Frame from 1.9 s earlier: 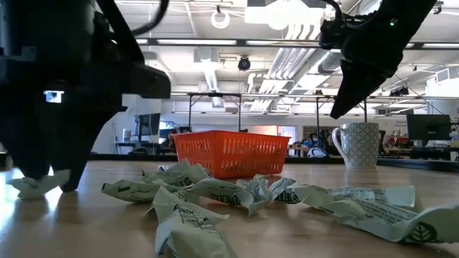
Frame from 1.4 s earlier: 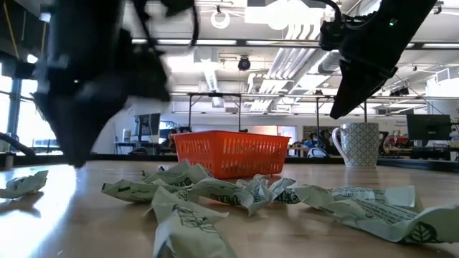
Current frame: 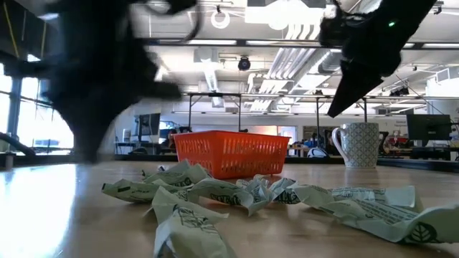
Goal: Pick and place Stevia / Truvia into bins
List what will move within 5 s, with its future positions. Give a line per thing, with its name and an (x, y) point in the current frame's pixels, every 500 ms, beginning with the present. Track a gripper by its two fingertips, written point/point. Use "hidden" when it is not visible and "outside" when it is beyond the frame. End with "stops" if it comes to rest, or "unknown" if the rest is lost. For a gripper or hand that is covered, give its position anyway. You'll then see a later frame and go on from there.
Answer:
crumpled sweetener packet: (96, 153) (214, 114) hidden hidden hidden hidden hidden hidden hidden hidden hidden
crumpled sweetener packet: (373, 197) (373, 197) (373, 197) (373, 197) (373, 197) (366, 194) (314, 126) (280, 135) (273, 158) stops
robot's left gripper: (86, 160)/(89, 161) (213, 127)/(220, 127) (148, 106)/(160, 96) (18, 149)/(14, 149) (27, 154)/(22, 148) (29, 153)/(21, 147) (30, 153)/(22, 147) (56, 140)/(52, 126) (59, 138)/(60, 120) (59, 139)/(60, 121) (54, 141)/(53, 125)
robot's right gripper: (331, 114)/(334, 111) (370, 106)/(374, 106) (372, 109)/(360, 116) (374, 103)/(353, 138) (336, 159)/(354, 168) (363, 209)/(375, 202) (313, 130)/(315, 131) (228, 94)/(231, 95) (279, 87)/(286, 90) (267, 118)/(292, 118) (342, 128)/(366, 131)

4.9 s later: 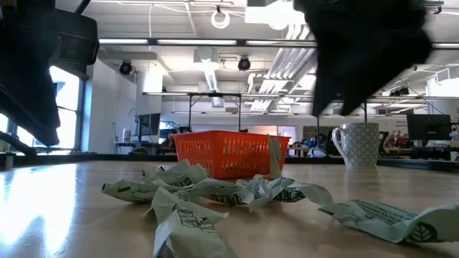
crumpled sweetener packet: (273, 158) (273, 158) (273, 158) (273, 158) (273, 158) (278, 158) (284, 158) (249, 124) hidden hidden hidden
robot's left gripper: (53, 141)/(54, 124) (52, 142)/(48, 125) (46, 143)/(42, 126) (46, 143)/(42, 126) (46, 143)/(43, 126) (50, 143)/(47, 127) (50, 143)/(47, 127) (56, 139)/(54, 121) (113, 125)/(120, 100) (133, 131)/(150, 99) (144, 145)/(182, 121)
robot's right gripper: (313, 112)/(337, 114) (317, 145)/(342, 147) (304, 137)/(320, 146) (284, 151)/(299, 157) (269, 156)/(286, 160) (267, 160)/(282, 165) (280, 168)/(280, 168) (219, 90)/(219, 90) (226, 119)/(239, 127) (296, 120)/(304, 123) (365, 156)/(363, 151)

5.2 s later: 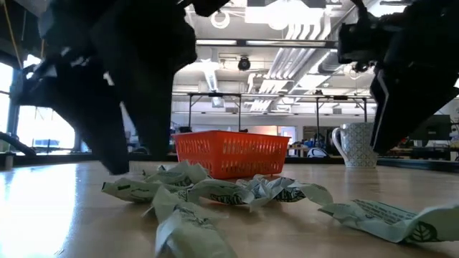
crumpled sweetener packet: (138, 191) (148, 186) (153, 176) (163, 177) (154, 177) (156, 141) (168, 75) hidden hidden hidden hidden
crumpled sweetener packet: (165, 178) (165, 178) (158, 174) (154, 175) (153, 174) stops
crumpled sweetener packet: (178, 171) (178, 171) (168, 169) stops
red plastic basket: (231, 153) (231, 153) (231, 153) (231, 153) (231, 153) (231, 153) (231, 153) (231, 153) (231, 153) (237, 154) (244, 154)
robot's left gripper: (124, 174)/(164, 154) (101, 216)/(128, 215) (129, 195)/(130, 195) (146, 165)/(200, 156) (132, 189)/(161, 188) (133, 187)/(134, 187) (146, 79)/(147, 78) (216, 124)/(228, 119) (140, 122)/(160, 113) (132, 148)/(133, 145) (178, 151)/(182, 151)
robot's right gripper: (374, 151)/(371, 147) (376, 146)/(373, 142) (383, 149)/(378, 145) (380, 123)/(375, 123) (369, 104)/(368, 105) (371, 106)/(369, 105) (370, 99)/(368, 99) (362, 77)/(364, 79) (344, 84)/(350, 84) (352, 93)/(350, 101) (336, 102)/(340, 113)

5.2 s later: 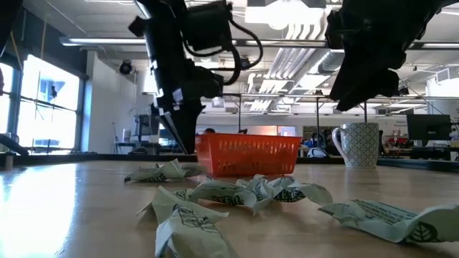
sweetener packet with leaf logo: (396, 221) (396, 221) (396, 221) (396, 221) (397, 219) (349, 151) (270, 81) (260, 125) hidden hidden hidden
red plastic basket: (247, 154) (252, 154) (254, 154) (254, 154) (254, 154) (254, 154) (254, 154) (254, 154) (254, 154) (241, 148) (237, 152)
robot's left gripper: (189, 154)/(192, 154) (156, 149)/(157, 147) (24, 53)/(15, 40) outside outside outside (56, 89)/(50, 82) (135, 90)/(137, 84) (161, 99)/(164, 94) (160, 101)/(163, 96) (155, 105)/(159, 100)
robot's right gripper: (332, 100)/(337, 111) (348, 95)/(347, 109) (342, 74)/(343, 104) (388, 122)/(400, 150) outside/(400, 240) (362, 177)/(364, 176) (255, 92)/(255, 92) (257, 125)/(257, 125) (268, 138)/(269, 138) (256, 148)/(258, 148) (239, 124)/(241, 125)

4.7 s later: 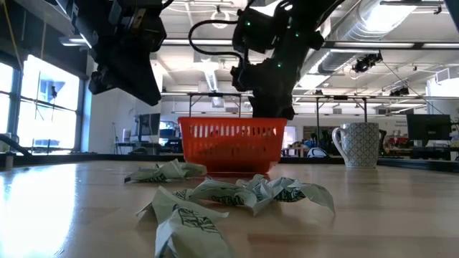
red plastic basket: (232, 145) (238, 154) (238, 155) (238, 155) (238, 155) (238, 155) (238, 155) (244, 155) stops
robot's left gripper: (157, 103)/(161, 98) (152, 107)/(155, 103) (150, 108)/(153, 104) (149, 109)/(151, 105) (148, 110)/(149, 105) (145, 116)/(142, 108) (124, 117)/(116, 105) (117, 123)/(108, 110) (140, 145)/(119, 136) (144, 175)/(119, 178) (159, 154)/(148, 155)
robot's right gripper: (252, 143)/(253, 144) (242, 127)/(244, 128) (244, 144)/(244, 144) (228, 143)/(230, 145) (230, 101)/(234, 103) (265, 83)/(266, 98) (223, 138)/(225, 139) (231, 141)/(232, 141) (281, 115)/(287, 118) (298, 120)/(311, 120) (300, 121)/(311, 120)

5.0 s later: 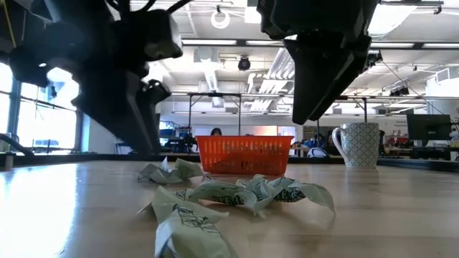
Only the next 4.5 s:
robot's left gripper: (159, 154)/(148, 155) (160, 168)/(145, 171) (146, 182)/(137, 183) (180, 90)/(179, 90) (237, 117)/(238, 114) (163, 123)/(149, 115) (172, 152)/(153, 151) (159, 180)/(156, 180) (199, 105)/(199, 105) (242, 116)/(244, 112)
robot's right gripper: (300, 121)/(311, 120) (298, 123)/(307, 120) (307, 125)/(314, 121) (341, 103)/(346, 99) (423, 89)/(423, 83) (387, 123)/(389, 116) (365, 133)/(368, 126) (367, 132)/(370, 124) (371, 123)/(372, 116) (364, 124)/(367, 128)

